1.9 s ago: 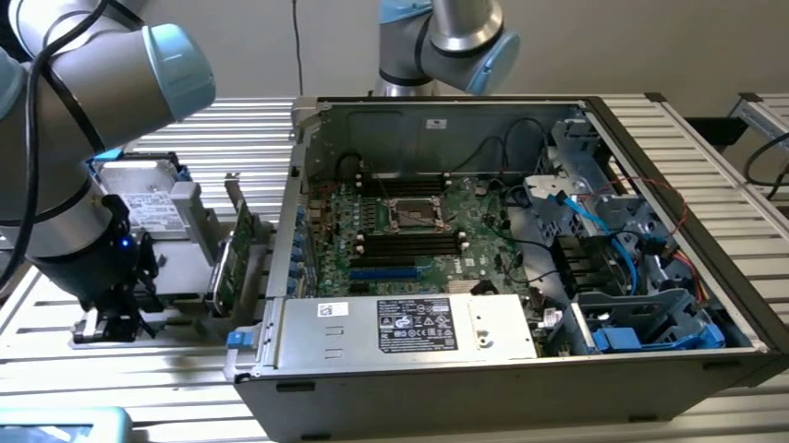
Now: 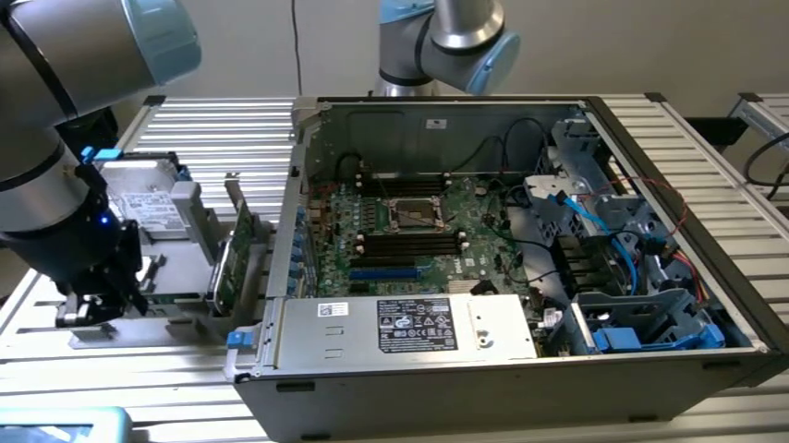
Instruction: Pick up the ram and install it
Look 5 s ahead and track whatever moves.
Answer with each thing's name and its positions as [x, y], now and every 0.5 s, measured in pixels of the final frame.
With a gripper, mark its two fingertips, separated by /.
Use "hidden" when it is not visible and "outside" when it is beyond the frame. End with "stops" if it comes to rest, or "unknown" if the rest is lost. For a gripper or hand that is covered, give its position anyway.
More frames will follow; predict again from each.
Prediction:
green RAM stick: [125, 310] [116, 301] [108, 292] [99, 283] [94, 274] [101, 263] [112, 253] [129, 243] [146, 232] [163, 222] [187, 217]
gripper: [137, 310]/[136, 313] [128, 302]/[126, 305] [117, 293]/[116, 296] [110, 283]/[109, 286] [110, 271]/[108, 275] [118, 261]/[116, 264] [130, 250]/[129, 253] [144, 238]/[142, 242] [163, 226]/[162, 230] [188, 217]/[187, 220] [216, 215]/[215, 219]

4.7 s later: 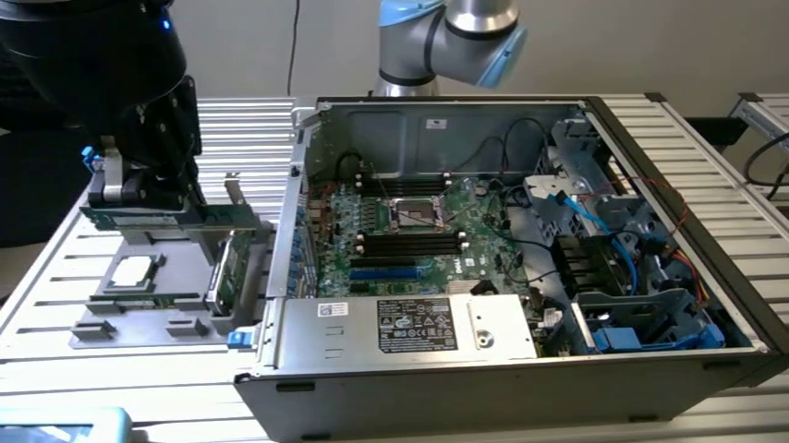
green RAM stick: [170, 218] [198, 216] [226, 215] [253, 214] [281, 214] [310, 213] [338, 212] [365, 212] [379, 206] [394, 199] [408, 193]
gripper: [199, 216]/[198, 219] [227, 215]/[226, 218] [255, 214]/[254, 217] [283, 213]/[282, 216] [311, 212]/[310, 216] [339, 212]/[339, 215] [366, 212]/[366, 215] [392, 210]/[392, 214] [411, 204]/[411, 207] [424, 197]/[424, 200] [432, 192]/[433, 194]

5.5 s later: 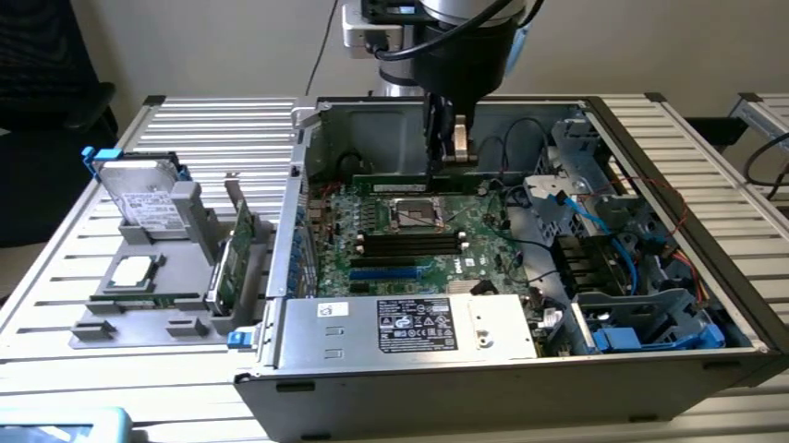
green RAM stick: [417, 185] [417, 179] [416, 174] [415, 170] [418, 169] [421, 168] [424, 166] [424, 170] [423, 173] stops
gripper: [435, 183]/[436, 186] [435, 177]/[436, 180] [434, 173]/[435, 176] [433, 168]/[433, 170] [436, 166]/[437, 169] [441, 166]/[442, 169] [441, 166]/[442, 169] [441, 170]/[441, 172] [440, 174]/[440, 177] stops

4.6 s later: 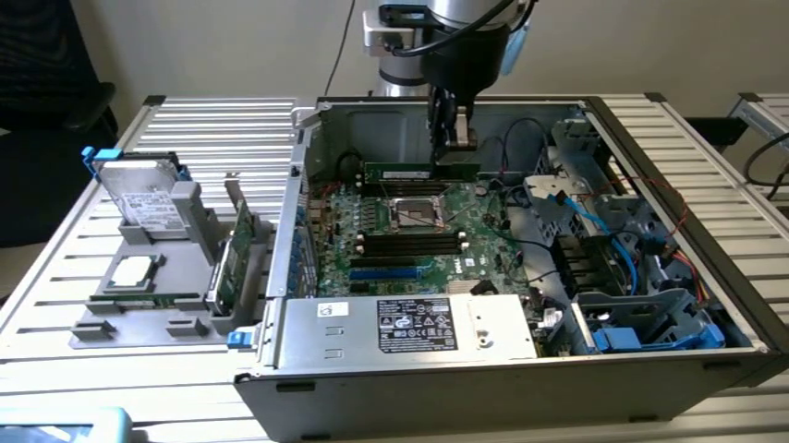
green RAM stick: [422, 174] [421, 178] [420, 183] [420, 188] [419, 192] [418, 196] [418, 202] [418, 206] stops
gripper: [438, 173]/[438, 175] [438, 176]/[438, 178] [437, 180]/[438, 183] [436, 186]/[437, 188] [435, 192]/[436, 194] [434, 197]/[435, 199] [434, 202]/[434, 205] [433, 207]/[434, 209] stops

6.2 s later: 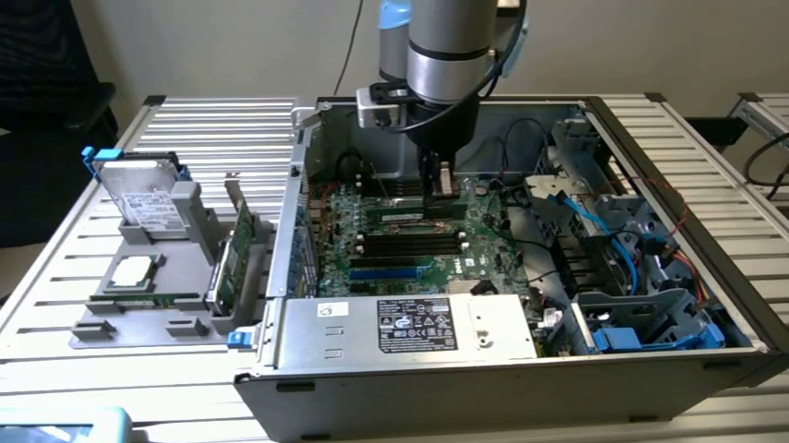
green RAM stick: [414, 214] [414, 216] [413, 218] [413, 219] [413, 220] [413, 221] [413, 223] [413, 226] stops
gripper: [430, 214]/[430, 216] [429, 216]/[429, 218] [429, 218]/[429, 220] [427, 219]/[428, 221] [427, 220]/[427, 222] [427, 221]/[427, 223] [427, 222]/[427, 224] [426, 225]/[427, 227] stops

